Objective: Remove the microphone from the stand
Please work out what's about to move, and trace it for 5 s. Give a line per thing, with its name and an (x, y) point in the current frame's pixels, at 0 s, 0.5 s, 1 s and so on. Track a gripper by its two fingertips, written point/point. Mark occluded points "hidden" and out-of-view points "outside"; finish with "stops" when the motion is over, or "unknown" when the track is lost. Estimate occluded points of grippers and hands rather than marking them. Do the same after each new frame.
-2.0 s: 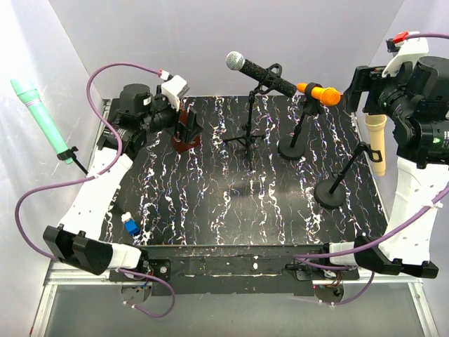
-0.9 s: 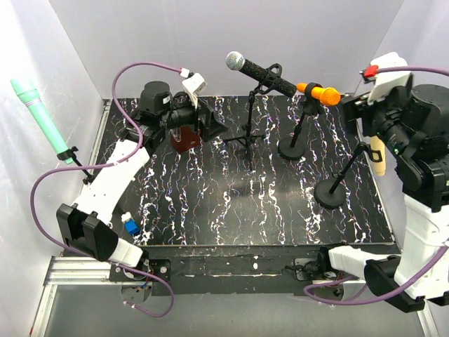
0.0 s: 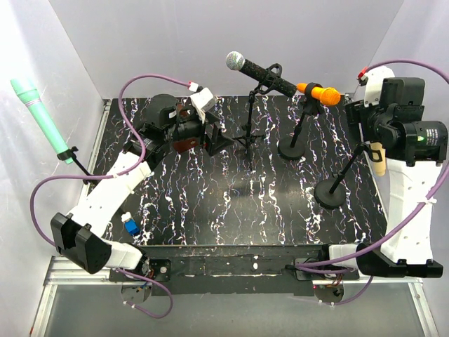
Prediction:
cream microphone: (377, 143) (377, 143) (350, 143) (303, 129) (266, 126) (253, 125) stops
black round-base stand with ring clip: (342, 177) (342, 177) (317, 182) (278, 174) (250, 169) (244, 169) stops
robot's left gripper: (220, 120)/(234, 141) (220, 122)/(235, 143) (220, 123)/(235, 143) (220, 124)/(234, 145) (224, 120)/(237, 141) (228, 116)/(241, 137) (234, 112)/(243, 136) (227, 126)/(239, 146) (233, 131)/(243, 147) (245, 138)/(250, 148) (249, 139)/(251, 143)
robot's right gripper: (357, 132)/(388, 125) (364, 124)/(385, 118) (338, 130)/(357, 121) (284, 116)/(299, 103) (250, 121)/(271, 102) (265, 121)/(285, 102) (270, 140)/(285, 116) (256, 140)/(263, 118) (252, 132)/(257, 111) (249, 134)/(252, 117) (245, 128)/(247, 118)

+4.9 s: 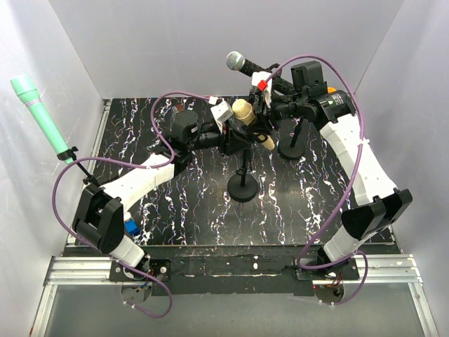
cream microphone: (253, 124) (259, 115) (273, 91) (300, 121) (318, 178) (326, 203) (327, 216) (328, 207) (330, 195) (331, 190) (330, 194)
robot's left gripper: (249, 139)/(251, 143) (250, 138)/(252, 143) (250, 140)/(252, 145) (240, 131)/(250, 148) (235, 116)/(250, 136) (233, 115)/(248, 136) (231, 114)/(246, 136) (230, 116)/(245, 137) (219, 137)/(234, 157) (208, 142)/(222, 162) (204, 143)/(219, 162)
robot's right gripper: (245, 129)/(247, 119) (250, 123)/(253, 113) (258, 92)/(264, 81) (294, 114)/(303, 102) (314, 187)/(321, 177) (326, 213)/(327, 203) (325, 223)/(324, 214) (320, 218)/(320, 196) (313, 201)/(318, 179) (325, 183)/(330, 169) (324, 189)/(327, 180)

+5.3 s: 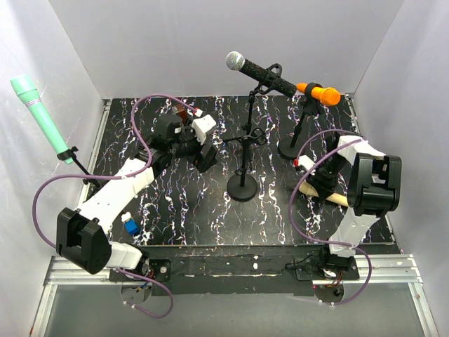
cream microphone: (330, 196) (324, 211) stops
robot's left gripper: (202, 142)/(217, 161) (203, 142)/(218, 162) (203, 142)/(218, 161) (211, 142)/(223, 163) (222, 165)/(230, 188) (223, 160)/(233, 184) (232, 162)/(237, 182) (235, 167)/(238, 179) (239, 165)/(241, 178) (240, 168)/(242, 175) (239, 168)/(239, 170)
robot's right gripper: (322, 200)/(322, 193) (316, 222)/(314, 206) (314, 217)/(312, 199) (306, 196)/(305, 173) (264, 161)/(266, 134) (249, 150)/(251, 126) (249, 144)/(251, 130) (247, 147)/(251, 137) (241, 146)/(250, 126) (244, 143)/(254, 122) (248, 152)/(259, 132)

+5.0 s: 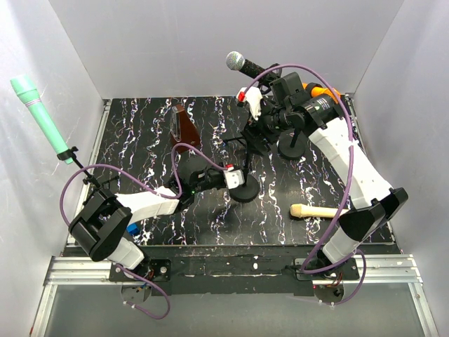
black round-base stand with ring clip: (246, 169) (235, 162) (239, 166) (240, 164) (240, 164) (241, 164) (242, 164) (242, 164) (242, 164) (241, 163) (239, 161)
robot's left gripper: (239, 168)/(240, 170) (228, 163)/(229, 165) (233, 168)/(234, 169) (232, 169)/(233, 167) (211, 169)/(219, 183) (224, 155)/(232, 168) (228, 162)/(234, 167) (234, 161)/(236, 163) (235, 162)/(235, 161) (233, 160)/(235, 151) (219, 158)/(223, 162)
robot's right gripper: (248, 151)/(258, 131) (248, 153)/(258, 135) (245, 151)/(254, 131) (249, 147)/(254, 135) (246, 145)/(251, 134) stops

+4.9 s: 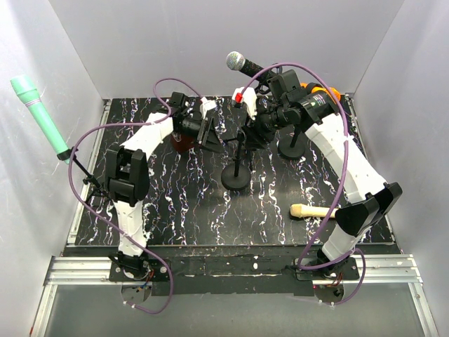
robot's left gripper: (221, 152)/(225, 152) (226, 152)/(227, 169) (231, 155)/(230, 167) (233, 155)/(233, 157) (231, 157)/(231, 158) (228, 162)/(228, 162) (222, 169)/(227, 167) (216, 147)/(225, 155) (234, 137)/(239, 153) (240, 141)/(241, 146) (235, 154)/(236, 159)
robot's right gripper: (245, 146)/(249, 135) (245, 146)/(249, 135) (245, 146)/(249, 135) (245, 145)/(249, 134) (246, 144)/(250, 133) (245, 145)/(248, 134) (244, 143)/(248, 132) (241, 138)/(248, 118) (239, 142)/(246, 124) (242, 144)/(248, 128) (242, 146)/(249, 130)

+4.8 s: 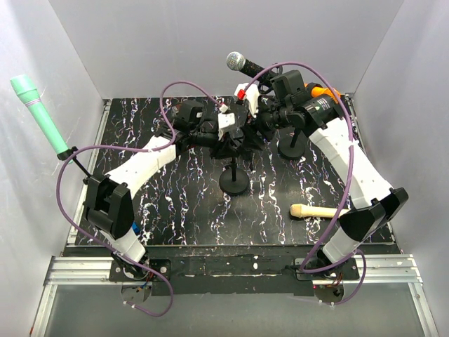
cream microphone: (323, 212) (323, 212) (323, 212) (323, 212) (323, 212) (323, 212) (323, 212) (323, 212) (323, 212) (323, 213) (325, 222)
black round-base stand with ring clip: (235, 166) (229, 166) (207, 158) (189, 152) (179, 149) stops
orange microphone: (320, 93) (320, 93) (320, 93) (320, 93) hidden hidden (320, 93) (323, 96) (324, 107) (297, 130) (258, 129)
black round-base stand with clamp: (300, 126) (300, 126) (300, 126) (300, 126) (300, 126) (300, 126) (300, 126) (304, 130) (311, 144) (295, 168) (263, 169)
robot's left gripper: (238, 149)/(239, 155) (232, 154)/(233, 159) (202, 144)/(206, 148) (175, 135)/(181, 138) (171, 124)/(190, 134) (185, 93)/(206, 106) (203, 106)/(221, 119) (206, 108)/(224, 121) (213, 111)/(229, 125) (238, 108)/(247, 128) (242, 100)/(247, 125)
robot's right gripper: (242, 145)/(249, 129) (243, 146)/(249, 130) (242, 145)/(249, 129) (241, 143)/(248, 127) (244, 124)/(255, 106) (315, 78)/(345, 71) (314, 91)/(341, 89) (317, 100)/(335, 100) (329, 111)/(345, 108) (307, 137)/(318, 126) (264, 130)/(268, 116)

